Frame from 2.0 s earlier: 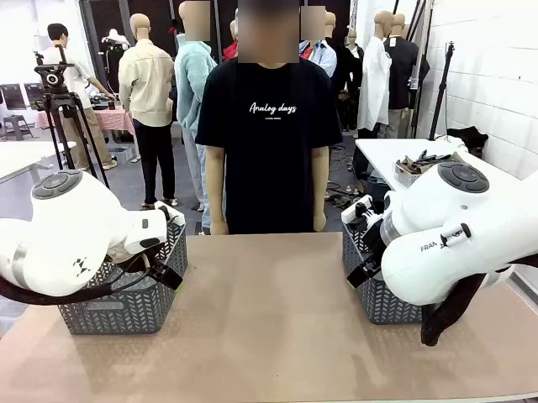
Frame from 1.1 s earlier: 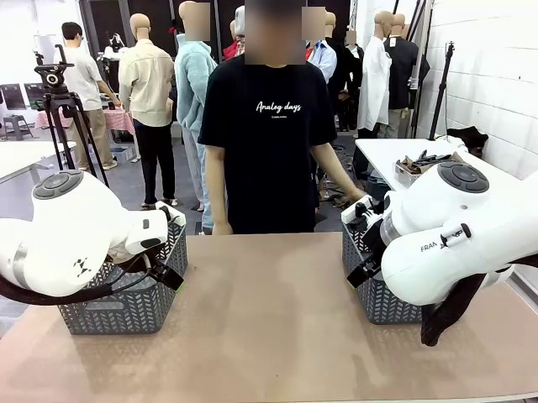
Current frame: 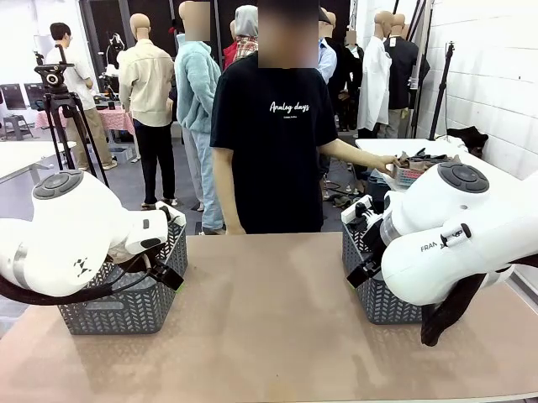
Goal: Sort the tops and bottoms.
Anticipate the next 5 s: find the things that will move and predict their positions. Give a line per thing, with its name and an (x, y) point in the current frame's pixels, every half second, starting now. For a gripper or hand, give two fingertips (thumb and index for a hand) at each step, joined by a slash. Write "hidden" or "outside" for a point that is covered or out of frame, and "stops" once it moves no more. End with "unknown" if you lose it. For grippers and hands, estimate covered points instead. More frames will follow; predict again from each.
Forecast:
white plastic basket: (427, 172) (387, 156) (330, 173) (274, 190) (245, 193) (262, 253) (261, 239) (252, 180) (242, 122) (325, 141) (407, 160)
teal shirt: (418, 180) (384, 165) (326, 182) (267, 199) (237, 200) (257, 252) (260, 260) stops
orange sweatshirt with yellow print: (419, 174) (390, 156) (329, 173) (269, 190) (244, 183) (265, 254) (268, 270) (267, 273) stops
khaki trousers: (426, 163) (388, 143) (338, 162) (287, 181) (265, 194) (263, 272) (263, 288) (263, 291) stops
grey denim garment: (428, 156) (380, 138) (329, 152) (277, 165) (265, 176) hidden hidden hidden (276, 276) stops
hand on the left: (244, 243)/(239, 253) (312, 173)/(316, 189) (273, 165)/(272, 181) (235, 156)/(229, 174) (211, 156)/(214, 183) (262, 200)/(257, 214) (257, 189)/(252, 201) (224, 149)/(226, 162) (190, 108)/(200, 123) (232, 157)/(238, 170) (273, 205)/(276, 217)
hand on the right: (399, 160)/(393, 174) (361, 138)/(353, 153) (324, 139)/(321, 162) (288, 141)/(290, 172) (277, 152)/(270, 181) (283, 216)/(282, 239) (288, 213)/(288, 239) (300, 180)/(299, 217) (312, 148)/(309, 195) (354, 150)/(353, 186) (397, 153)/(396, 176)
robot's left gripper: (179, 289)/(153, 273) (179, 289)/(153, 273) (179, 289)/(153, 273) (178, 268)/(152, 252) (158, 249)/(135, 236) (151, 243)/(128, 231) stops
robot's right gripper: (378, 266)/(352, 285) (378, 266)/(352, 285) (378, 266)/(352, 285) (380, 246)/(353, 264) (401, 211)/(369, 224) (411, 199)/(378, 209) stops

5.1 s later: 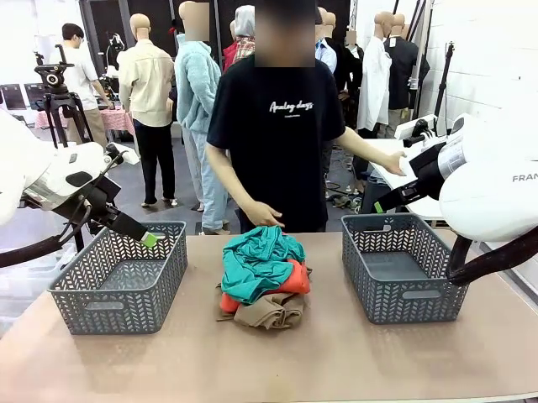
hand on the left: (282, 215)/(284, 226) (269, 221)/(267, 232) (258, 227)/(253, 238) (255, 228)/(250, 239) (254, 229)/(249, 240) (252, 229)/(247, 239) (246, 223)/(243, 234) outside outside outside outside
hand on the right: (405, 154)/(404, 175) (386, 182)/(387, 197) (368, 206)/(370, 216) (354, 216)/(357, 227) (346, 222)/(349, 233) (341, 222)/(345, 233) (330, 221)/(331, 230) outside outside outside outside
robot's left gripper: (153, 243)/(130, 231) (153, 243)/(130, 231) (153, 243)/(130, 231) (153, 243)/(130, 231) (153, 243)/(130, 231) (179, 218)/(154, 199) (234, 223)/(206, 209) (250, 244)/(222, 234) (253, 243)/(224, 234) (269, 253)/(240, 245) (269, 260)/(241, 254)

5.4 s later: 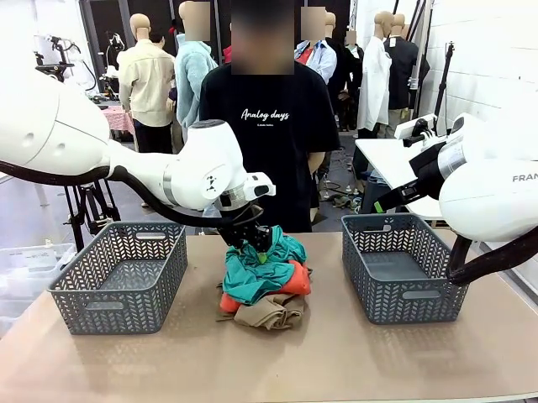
teal shirt: (262, 264) (262, 263) (255, 237) (238, 174) stops
hand on the left: outside outside outside (215, 237)/(210, 246) (213, 237)/(208, 246) (206, 238)/(200, 247) (216, 235)/(211, 244) outside (219, 235)/(213, 244) (216, 235)/(209, 244) (205, 226)/(199, 237)
hand on the right: outside outside outside (314, 233)/(317, 241) (315, 233)/(319, 241) (319, 233)/(323, 242) (332, 233)/(336, 241) stops
robot's left gripper: (264, 261)/(247, 258) (257, 260)/(253, 259) (256, 227)/(252, 227) (236, 137)/(232, 135) (234, 124)/(230, 123) stops

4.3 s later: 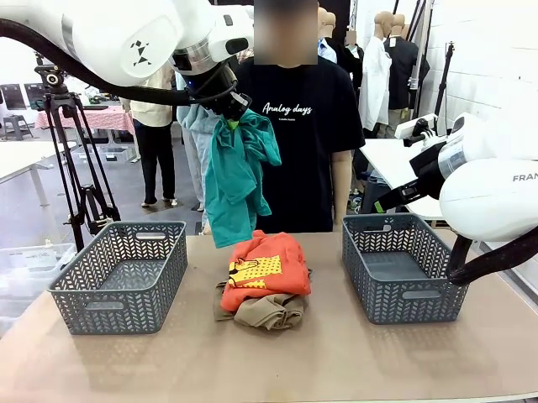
teal shirt: (240, 176) (240, 176) (240, 176) (240, 176) (240, 176) (240, 176) (240, 176) (239, 173) (159, 179) (115, 227) (117, 247)
hand on the left: (215, 235)/(208, 244) (216, 235)/(210, 244) (189, 213)/(183, 226) (162, 191)/(155, 207) (139, 178)/(129, 197) (138, 195)/(129, 217) (138, 199)/(129, 223) (135, 199)/(126, 222) (129, 191)/(121, 213) (147, 171)/(151, 180) (243, 228)/(239, 238)
hand on the right: (335, 233)/(340, 242) (333, 233)/(337, 242) (337, 231)/(341, 241) (341, 230)/(345, 240) (346, 228)/(350, 238) (351, 223)/(354, 234) (351, 222)/(355, 233) (348, 221)/(351, 232) (347, 221)/(351, 232) (349, 222)/(352, 233) (343, 228)/(346, 238)
robot's left gripper: (234, 125)/(230, 123) (234, 125)/(230, 123) (234, 125)/(230, 123) (234, 125)/(230, 123) (234, 125)/(230, 123) (234, 125)/(230, 123) (234, 125)/(230, 123) (231, 122)/(227, 120) (154, 125)/(150, 124) (105, 171)/(100, 170) (110, 198)/(105, 197)

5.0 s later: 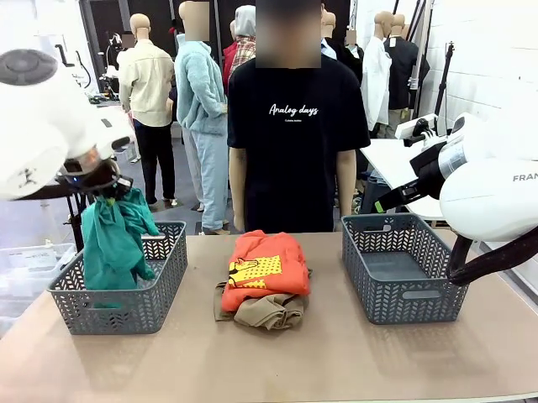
teal shirt: (117, 247) (121, 266) (122, 274) (124, 281) stops
hand on the right: (343, 228)/(346, 238) (335, 232)/(339, 241) (335, 233)/(338, 242) (333, 233)/(337, 242) stops
robot's left gripper: (110, 198)/(105, 197) (115, 229)/(110, 229) (122, 227)/(98, 224) (129, 228)/(90, 224) (129, 228)/(90, 224) (129, 228)/(90, 224) (129, 227)/(90, 223) (144, 179)/(102, 172) (158, 243)/(130, 226) (142, 238)/(117, 219) (145, 244)/(119, 225)
robot's right gripper: (412, 197)/(379, 207) (412, 197)/(379, 207) (412, 197)/(379, 207) (412, 197)/(379, 207) (412, 197)/(379, 207) (412, 197)/(379, 207) (412, 197)/(379, 207) (412, 197)/(379, 207) (412, 197)/(379, 207) (410, 197)/(378, 208) (329, 208)/(304, 214)

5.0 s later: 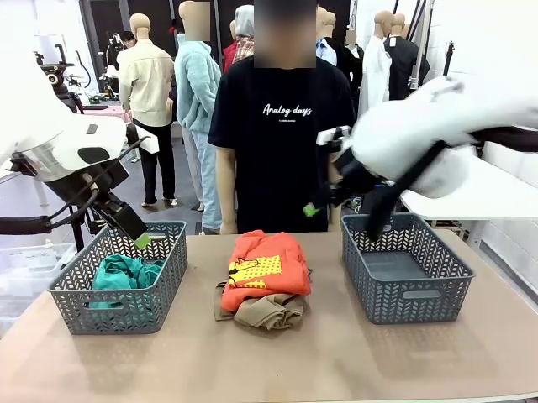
orange sweatshirt with yellow print: (266, 269) (266, 269) (266, 269) (266, 270) (266, 270) (266, 269) (267, 256) (254, 218) (244, 185) (252, 170) (256, 161)
hand on the left: (235, 234)/(230, 243) (228, 237)/(221, 246) (225, 238)/(219, 248) (224, 238)/(217, 248) (223, 238)/(216, 248) (223, 238)/(216, 248) (223, 238)/(216, 248) (223, 236)/(217, 246) (224, 234)/(218, 243) outside outside
robot's right gripper: (329, 208)/(304, 214) (313, 250)/(291, 254) (301, 251)/(279, 255) (297, 255)/(275, 258) (291, 260)/(276, 263) (285, 260)/(281, 261) (279, 233)/(275, 234) (263, 156)/(259, 158) (258, 104)/(253, 106) (277, 68)/(272, 70) (272, 75)/(267, 77)

